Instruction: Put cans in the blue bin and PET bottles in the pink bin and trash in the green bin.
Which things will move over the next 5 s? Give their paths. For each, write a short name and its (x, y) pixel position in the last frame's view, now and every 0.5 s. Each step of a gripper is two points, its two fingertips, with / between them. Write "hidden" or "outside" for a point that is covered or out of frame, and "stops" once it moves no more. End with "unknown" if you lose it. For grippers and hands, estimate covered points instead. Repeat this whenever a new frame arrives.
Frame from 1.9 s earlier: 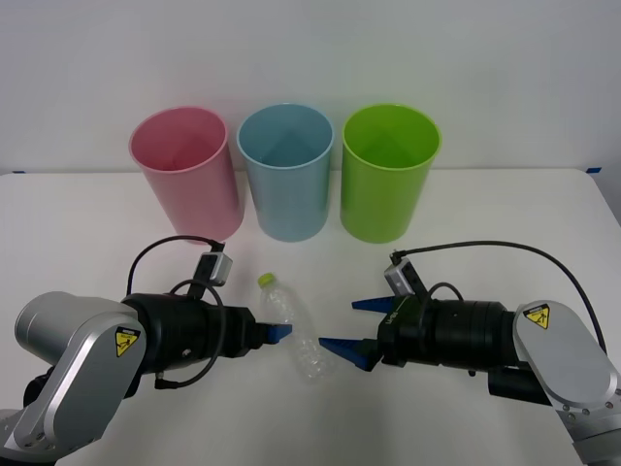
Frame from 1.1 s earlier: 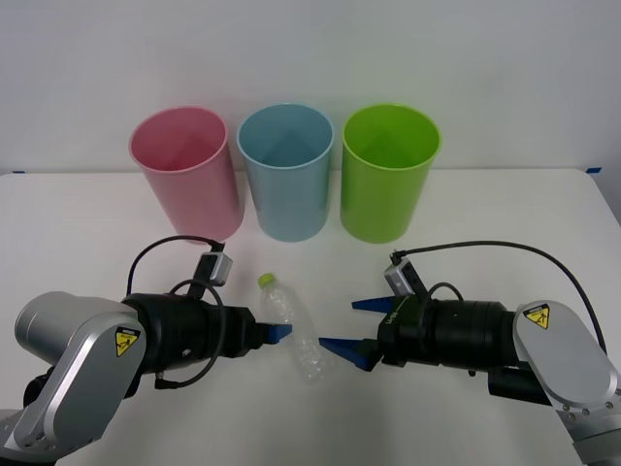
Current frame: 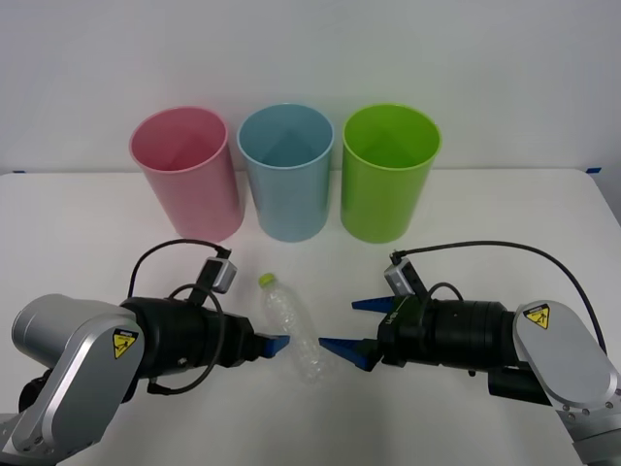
left gripper: (289, 338)/(245, 319) (282, 331)/(235, 314) (249, 331)/(201, 311) (218, 334)/(171, 312) (193, 341)/(147, 318) (177, 353)/(130, 330) (161, 364)/(113, 342) (147, 370)/(100, 349) (134, 382)/(86, 358) (127, 393)/(80, 360) (125, 407)/(78, 371)

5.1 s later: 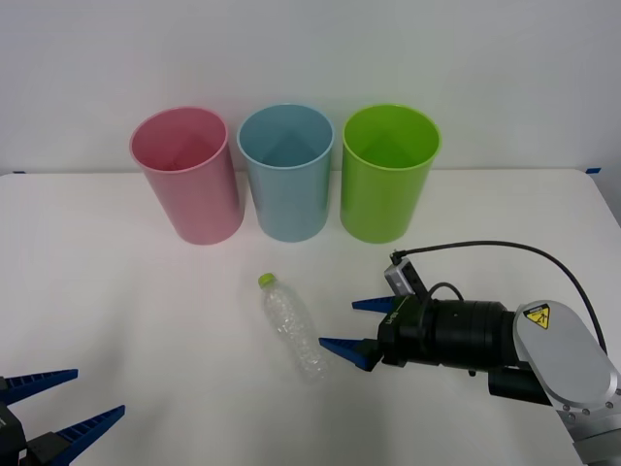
left gripper: (125, 409)/(78, 373) (134, 413)/(89, 378) (140, 414)/(95, 379) stops
right gripper: (319, 341)/(352, 305) (319, 341)/(352, 305) (319, 341)/(352, 305) (319, 341)/(352, 306) (318, 344)/(351, 308) (317, 345)/(350, 310) (313, 333)/(346, 296) (314, 323)/(351, 283) (301, 326)/(342, 284) (293, 340)/(333, 290) (300, 346)/(343, 295)

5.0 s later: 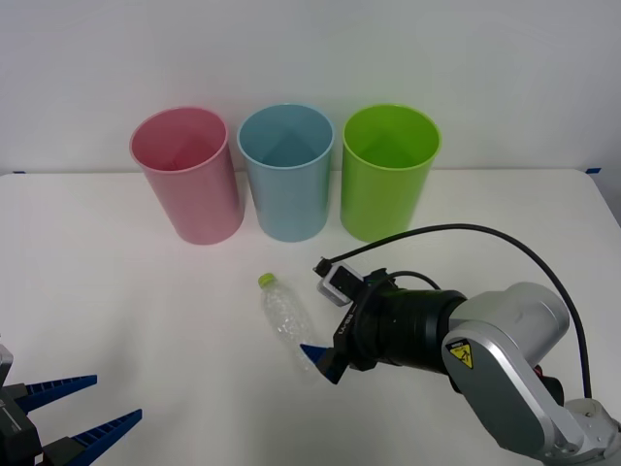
clear plastic bottle with green cap: (294, 329) (294, 329) (294, 329) (294, 329) (294, 329) (294, 329) (291, 330) (281, 333) (278, 327) (258, 297) (251, 277)
right gripper: (300, 346)/(343, 295) (294, 353)/(341, 302) (280, 356)/(328, 306) (280, 357)/(327, 309) (274, 362)/(321, 316) (270, 364)/(316, 320) (271, 362)/(311, 322) (279, 353)/(301, 329) (277, 346)/(296, 326) (258, 321)/(277, 301) (247, 299)/(267, 279)

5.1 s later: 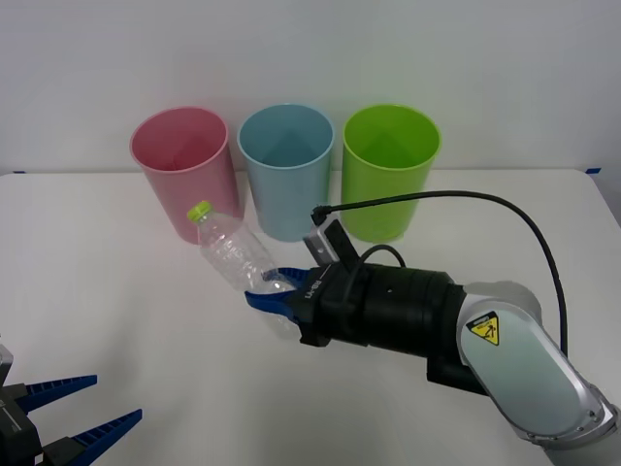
clear plastic bottle with green cap: (249, 272) (222, 212) (195, 152) (167, 100) (137, 53) (126, 39) (122, 40) (138, 50) (162, 62) (157, 60) (149, 56)
right gripper: (244, 293)/(265, 274) (215, 237)/(238, 222) (186, 181)/(212, 169) (156, 132)/(183, 123) (126, 89)/(154, 80) (117, 68)/(145, 57) (116, 67)/(143, 55) (133, 76)/(160, 63) (157, 88)/(183, 72) (153, 86)/(179, 71) (144, 83)/(171, 68)

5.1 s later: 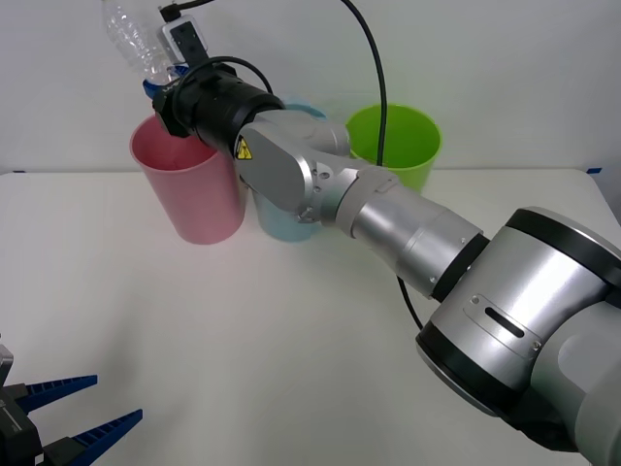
clear plastic bottle with green cap: (147, 55) (145, 61) (142, 67) (141, 69) (149, 98) (157, 127) hidden hidden hidden hidden hidden
right gripper: (143, 83)/(170, 68) (141, 88)/(167, 74) (139, 94)/(165, 79) (138, 96)/(164, 82) (130, 97)/(172, 75) (122, 98)/(182, 68) (120, 99)/(185, 65) (119, 100)/(188, 63) (60, 107)/(132, 68) (56, 142)/(126, 94) (137, 192)/(195, 135)

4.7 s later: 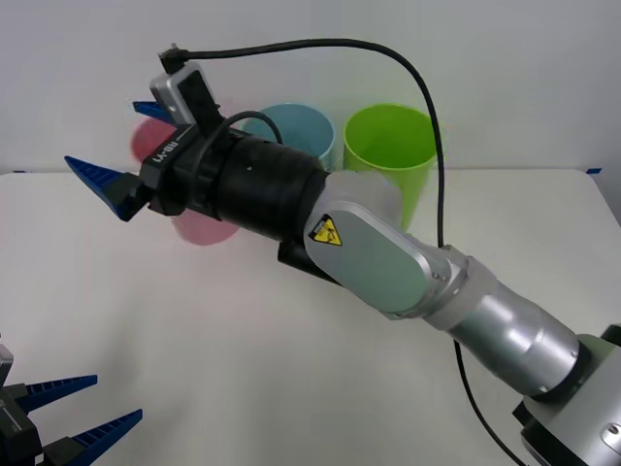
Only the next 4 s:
right gripper: (65, 157)/(133, 104) (171, 206)/(226, 150) (251, 250)/(297, 194) (288, 311)/(318, 247) (342, 368)/(356, 301) (354, 369)/(370, 305) (367, 375)/(384, 312) (374, 380)/(391, 318) (374, 381)/(391, 318)

